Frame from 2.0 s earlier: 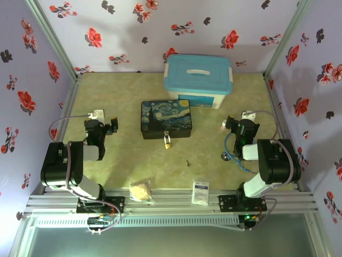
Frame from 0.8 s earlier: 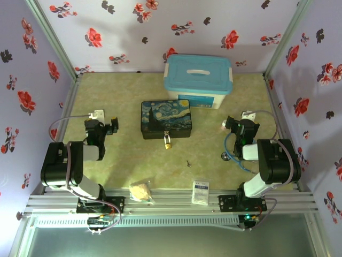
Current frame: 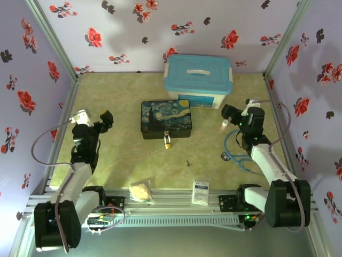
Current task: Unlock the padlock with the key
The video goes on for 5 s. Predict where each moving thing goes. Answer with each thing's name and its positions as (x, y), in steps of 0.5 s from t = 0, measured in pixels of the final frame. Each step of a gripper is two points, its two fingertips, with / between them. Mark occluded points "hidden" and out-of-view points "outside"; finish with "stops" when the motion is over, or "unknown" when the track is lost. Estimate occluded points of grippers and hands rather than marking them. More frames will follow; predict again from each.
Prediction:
small key: (188, 163) (188, 163) (188, 163) hidden hidden (188, 163) (183, 157) (181, 152) stops
robot's left gripper: (88, 117)/(106, 111) (130, 131)/(144, 127) (146, 145)/(161, 143) (154, 151)/(170, 150) (154, 151)/(169, 150) (160, 153)/(174, 151) (164, 153)/(170, 145) (177, 149)/(180, 143) (177, 147)/(179, 145) (173, 150)/(180, 145) (176, 147)/(180, 144)
robot's right gripper: (227, 106)/(243, 112) (192, 128)/(205, 128) (188, 157)/(195, 155) (189, 165)/(194, 164) (190, 165)/(193, 164) (190, 163)/(190, 163) (187, 157)/(187, 157) (183, 153)/(183, 152) stops

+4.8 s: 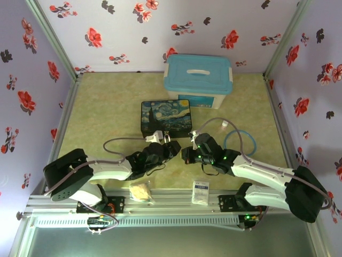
small key: (180, 152) (181, 153) (182, 153) (176, 146) (170, 139) (170, 138) (169, 137) (169, 138) (170, 139) (172, 142) (180, 148)
robot's left gripper: (176, 147)/(180, 144) (181, 145)/(184, 143) (182, 146)/(182, 146) (176, 140)/(176, 140) (172, 129)/(172, 129) (171, 128)/(171, 128) (169, 128)/(169, 128) (169, 128)/(169, 128) (168, 129)/(168, 129) (155, 135)/(162, 131) (159, 143)/(169, 143)
robot's right gripper: (182, 152)/(182, 152) (183, 154)/(183, 154) (183, 154)/(184, 154) (178, 146)/(190, 146) (173, 139)/(176, 138) (172, 138)/(172, 138) (171, 138)/(172, 137) (170, 137)/(170, 137) (170, 137)/(170, 137) (174, 142)/(174, 142) (183, 149)/(183, 149)

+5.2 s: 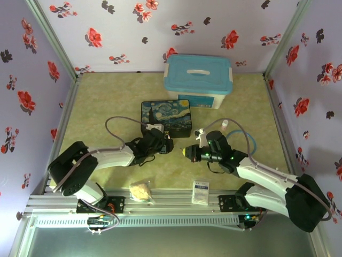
brass padlock: (167, 141) (167, 141) hidden (167, 141) (167, 141) (166, 140) (167, 139) (168, 137) (168, 135) (168, 133) (168, 131)
small key: (182, 149) (183, 150) (182, 152) (181, 152) (177, 152) (174, 150) (174, 149) (175, 145) (176, 143) (175, 141) (175, 137)
robot's left gripper: (161, 142)/(171, 142) (164, 144)/(172, 144) (168, 143)/(172, 142) (170, 143)/(172, 143) (170, 144)/(171, 143) (170, 143)/(171, 143) (170, 143)/(172, 142) (172, 140)/(173, 139) (172, 138)/(173, 137) (172, 136)/(172, 135) (173, 134)/(173, 132)
robot's right gripper: (184, 151)/(184, 151) (185, 152)/(186, 152) (185, 154)/(185, 154) (184, 153)/(184, 153) (180, 153)/(180, 153) (176, 151)/(176, 152) (175, 150)/(175, 150) (177, 146)/(177, 147) (178, 143)/(178, 143) (177, 141)/(177, 141) (176, 137)/(176, 137)

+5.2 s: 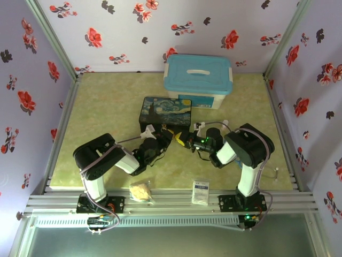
Starry Night tin box: (165, 116) (165, 117) (166, 118) (166, 118) (165, 118) (165, 118) (165, 118) (167, 120) (167, 122) stops
brass padlock: (169, 131) (169, 133) (170, 135) (170, 135) (168, 135) (168, 134) (169, 135) (170, 139) (170, 142) stops
small key: (175, 135) (175, 138) (175, 139) (176, 140) (175, 140) (174, 140) (174, 141) (176, 145) (176, 149) stops
robot's left gripper: (173, 133)/(173, 132) (173, 135)/(174, 134) (173, 137)/(174, 136) (173, 138)/(174, 137) (172, 137)/(172, 136) (172, 137)/(172, 136) (172, 138)/(173, 137) (175, 141)/(176, 140) (173, 143)/(174, 142) (173, 146)/(174, 145) (170, 146)/(171, 145)
robot's right gripper: (176, 136)/(176, 137) (177, 139)/(177, 141) (177, 142)/(178, 143) (177, 144)/(177, 144) (176, 142)/(176, 143) (176, 142)/(176, 142) (176, 143)/(177, 143) (180, 144)/(184, 148) (189, 153)/(195, 150) (180, 158)/(185, 151) (176, 156)/(180, 151)

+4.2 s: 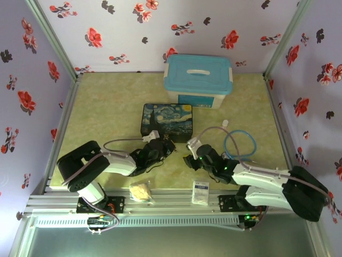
brass padlock: (170, 143) (169, 143) (169, 143) (168, 143) (168, 143) (168, 143) (168, 143) (167, 144) (166, 144) (166, 144) (162, 145)
small key: (175, 150) (175, 150) (174, 150) (173, 150) hidden hidden (173, 152) (172, 153) (171, 154) (170, 155) hidden
robot's left gripper: (173, 145)/(174, 144) (173, 147)/(174, 146) (169, 146)/(170, 145) (172, 146)/(173, 145) (172, 146)/(173, 145) (172, 145)/(173, 144) (170, 147)/(171, 146) (170, 148)/(172, 146) (169, 149)/(172, 147) (170, 150)/(171, 149) (164, 150)/(166, 149)
robot's right gripper: (185, 155)/(192, 150) (177, 159)/(182, 153) (174, 156)/(178, 151) (173, 153)/(177, 149) (173, 151)/(176, 149) (174, 151)/(175, 150) (173, 152)/(173, 152) (172, 153)/(173, 153) (172, 154)/(173, 154) (170, 155)/(171, 155) (173, 152)/(180, 149)

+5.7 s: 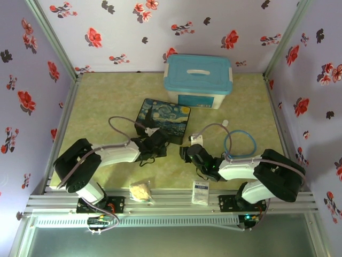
brass padlock: hidden hidden hidden hidden hidden (158, 150) (158, 150) (158, 150) (159, 148) (161, 145) (163, 142)
small key: hidden hidden hidden hidden (159, 159) (158, 159) (158, 159) (158, 159) (158, 158) (158, 154) (158, 151)
robot's left gripper: (159, 149)/(161, 149) (155, 150)/(158, 150) (156, 154)/(160, 154) (155, 155)/(162, 157) (145, 144)/(164, 143) (134, 146)/(150, 140) (134, 147)/(149, 141) (133, 146)/(148, 140) (131, 141)/(147, 135) (134, 121)/(149, 119) (138, 119)/(148, 118)
robot's right gripper: (183, 146)/(190, 145) (182, 146)/(189, 145) (183, 148)/(190, 147) (182, 147)/(189, 146) (181, 148)/(196, 147) (161, 149)/(171, 147) (158, 150)/(165, 148) (156, 152)/(161, 150) (158, 151)/(160, 150) (160, 148)/(161, 148) (162, 145)/(163, 145)

